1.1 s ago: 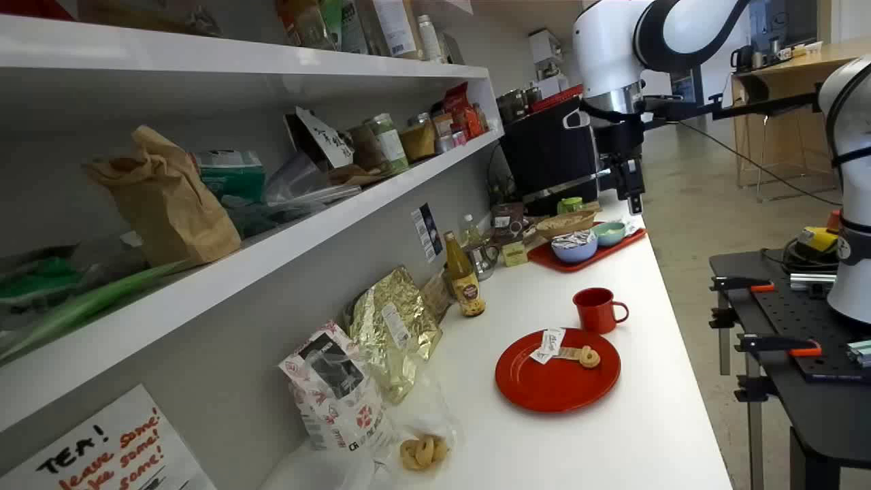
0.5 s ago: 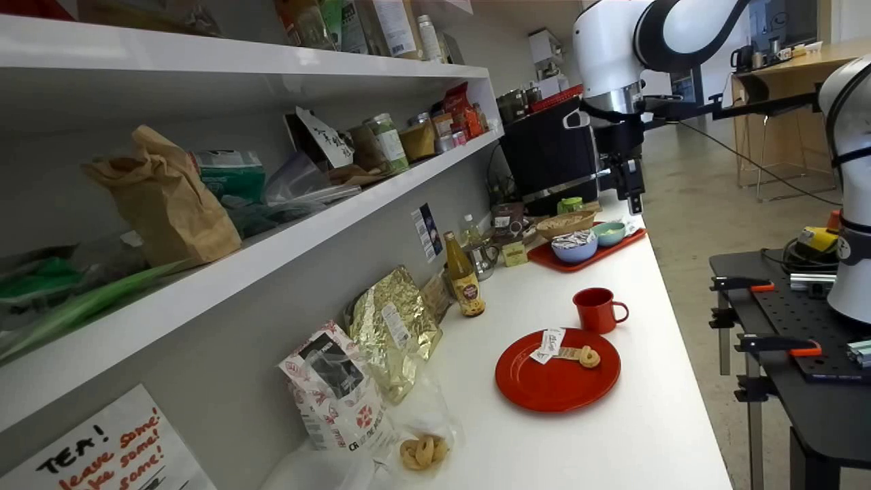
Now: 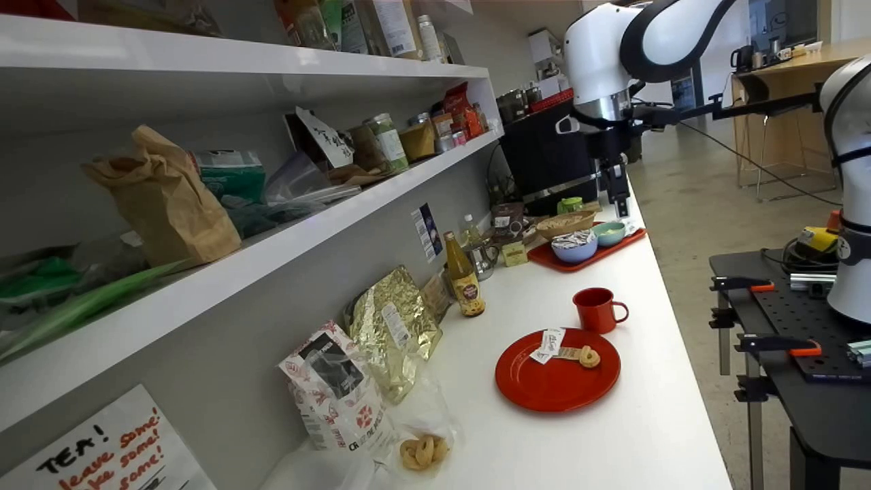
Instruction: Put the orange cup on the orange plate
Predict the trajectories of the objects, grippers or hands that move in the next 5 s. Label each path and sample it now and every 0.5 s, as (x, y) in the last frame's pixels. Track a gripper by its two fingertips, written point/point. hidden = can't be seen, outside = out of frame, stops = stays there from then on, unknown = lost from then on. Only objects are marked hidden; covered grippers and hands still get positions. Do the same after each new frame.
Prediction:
orange-red cup: (597, 310) (597, 310) (597, 310) (597, 310) (597, 310) (597, 310) (598, 311) (599, 310) (586, 298) (547, 273) (532, 289)
gripper: (614, 203)/(622, 218) (613, 233)/(614, 248) (611, 249)/(610, 265) (596, 246)/(591, 261) (588, 256)/(580, 273) (599, 276)/(592, 295) (610, 291)/(604, 307) (612, 303)/(611, 308) (595, 293)/(595, 294) (551, 261)/(551, 263) (530, 279)/(530, 280)

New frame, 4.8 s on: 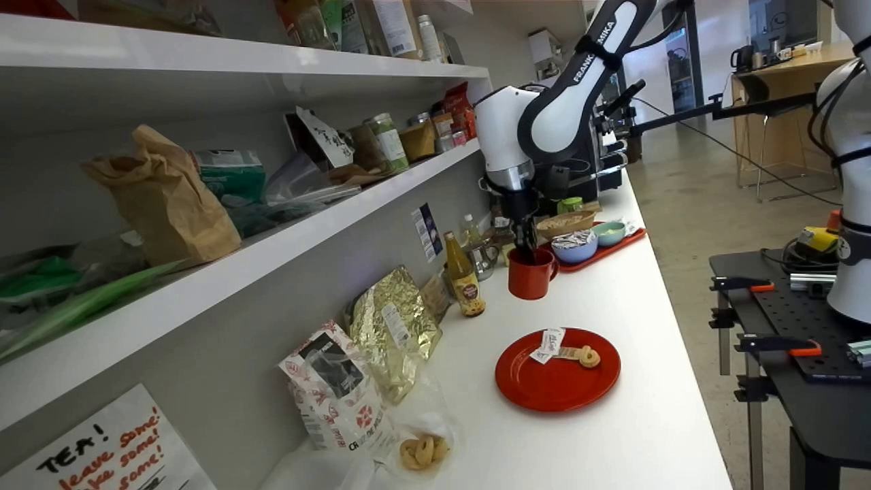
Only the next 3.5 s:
orange-red cup: (531, 274) (535, 313) (544, 332) (551, 345) (556, 358) (560, 366) stops
gripper: (534, 267)/(533, 268) (534, 302)/(534, 304) (545, 322)/(546, 324) (553, 335)/(554, 337) (554, 342)/(554, 344) (562, 353)/(562, 355) (562, 350)/(563, 360) (550, 327)/(551, 349)

